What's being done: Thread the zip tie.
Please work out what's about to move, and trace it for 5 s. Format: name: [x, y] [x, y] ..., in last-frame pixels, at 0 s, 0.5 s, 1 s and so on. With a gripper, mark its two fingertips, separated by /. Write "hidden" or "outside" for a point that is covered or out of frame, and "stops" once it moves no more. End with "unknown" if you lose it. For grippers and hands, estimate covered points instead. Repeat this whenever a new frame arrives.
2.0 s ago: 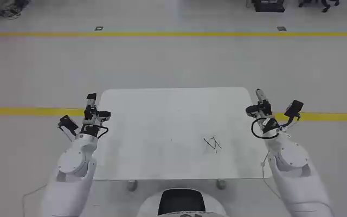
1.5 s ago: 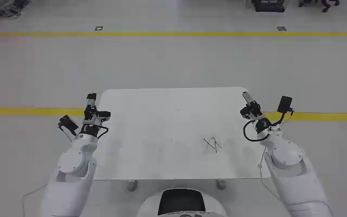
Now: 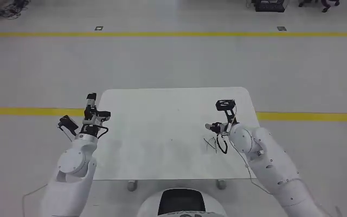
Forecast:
robot's right gripper: [204, 125]/[231, 123] [203, 126]/[230, 123] [201, 134]/[222, 119] [200, 136]/[221, 120] [203, 144]/[219, 124] [205, 149]/[220, 129] [203, 150]/[218, 131] [202, 152]/[216, 132] [201, 151]/[217, 132] [203, 151]/[217, 134] [205, 148]/[213, 138]

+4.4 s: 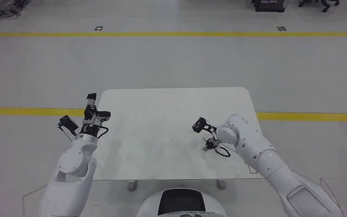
robot's right gripper: [202, 151]/[217, 133] [205, 148]/[213, 138] [204, 148]/[212, 139] [205, 147]/[210, 141] [207, 146]/[209, 143] [207, 146]/[210, 143] [207, 146]/[209, 143] [207, 146]/[209, 143] stops

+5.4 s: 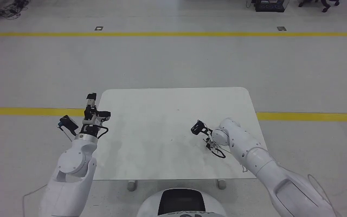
black zip tie: [209, 144] [209, 144] [209, 144] [209, 144] [209, 143] [210, 142] [211, 142] [209, 141] [208, 138] [208, 135] [208, 127]
robot's right gripper: [208, 145]/[209, 143] [207, 145]/[209, 143] [207, 145]/[209, 142] [207, 145]/[209, 143] [208, 143]/[208, 143] [210, 141]/[210, 141] [210, 142]/[210, 142] [208, 142]/[208, 141] [207, 138]/[207, 138] [206, 130]/[206, 130] [206, 126]/[206, 126]

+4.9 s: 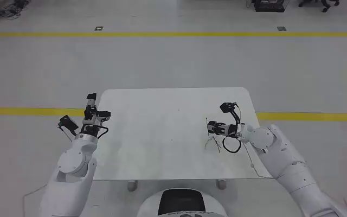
black zip tie: [208, 127] [208, 127] [208, 124] [207, 123] [205, 120] [201, 117] [200, 115] [199, 114] [198, 112] [196, 113] [195, 114]
robot's left gripper: [105, 113]/[92, 94] [105, 113]/[92, 94] [105, 113]/[92, 94] [108, 113]/[97, 94] [134, 120]/[137, 107] [150, 123]/[166, 120] [158, 124]/[177, 126] [168, 128]/[192, 137] [169, 127]/[197, 145] [171, 120]/[195, 143] [175, 119]/[197, 143]
robot's right gripper: [206, 126]/[207, 126] [206, 126]/[206, 126] [206, 121]/[206, 121] [206, 121]/[206, 121] [204, 119]/[204, 119] [199, 115]/[199, 115] [197, 115]/[197, 116] [195, 114]/[195, 114] [197, 111]/[197, 111] [195, 112]/[195, 112] [194, 113]/[194, 113]

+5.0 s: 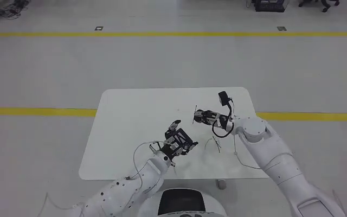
black zip tie: [195, 114] [192, 117] [192, 117] [192, 116] [192, 114] [192, 113] [192, 115] [192, 115] [192, 115] [190, 115] [186, 113]
robot's left gripper: [175, 119]/[197, 143] [180, 111]/[194, 137] [180, 105]/[189, 132] [180, 102]/[188, 130] [181, 103]/[189, 131] [186, 110]/[190, 123] [187, 112]/[189, 118] [188, 113]/[189, 120] [189, 115]/[190, 120] [190, 117]/[190, 118] [189, 117]/[189, 117]

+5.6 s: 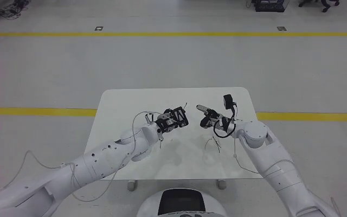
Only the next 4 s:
black zip tie: [182, 111] [176, 116] [177, 118] [183, 118] [185, 120] [188, 120] [191, 119] [193, 121] [194, 122]
robot's left gripper: [182, 111]/[182, 111] [177, 115]/[177, 115] [178, 117]/[178, 117] [182, 117]/[182, 117] [182, 119]/[183, 119] [184, 117]/[184, 117] [186, 118]/[186, 118] stops
robot's right gripper: [197, 105]/[202, 122] [203, 103]/[207, 119] [205, 107]/[208, 121] [208, 109]/[208, 122] [213, 109]/[207, 123] [216, 112]/[206, 126] [213, 114]/[203, 129] [208, 117]/[202, 126] [205, 120]/[202, 124]

